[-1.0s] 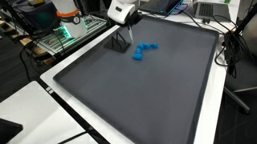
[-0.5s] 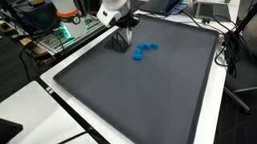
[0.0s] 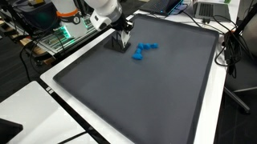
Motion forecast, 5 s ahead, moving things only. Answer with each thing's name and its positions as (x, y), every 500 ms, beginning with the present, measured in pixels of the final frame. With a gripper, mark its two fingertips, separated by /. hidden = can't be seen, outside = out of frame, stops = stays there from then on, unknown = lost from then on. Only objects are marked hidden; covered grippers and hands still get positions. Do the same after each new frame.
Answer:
white dough scraper with markers: (125, 38) (124, 40) (123, 41) (123, 42) (124, 43) (124, 44) (123, 44) stops
gripper: (126, 33)/(127, 33) (125, 35)/(126, 35) (125, 36)/(125, 36) (124, 37)/(125, 37) (125, 39)/(125, 39) (125, 39)/(125, 39) (122, 39)/(128, 39) (117, 37)/(131, 37) (116, 33)/(130, 33) (113, 27)/(128, 27) (110, 19)/(127, 17)

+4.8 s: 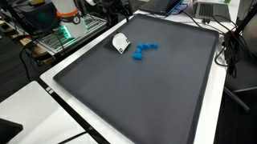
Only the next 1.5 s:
gripper: (111, 22)/(127, 22) (113, 12)/(131, 9) (119, 5)/(136, 1) (124, 2)/outside

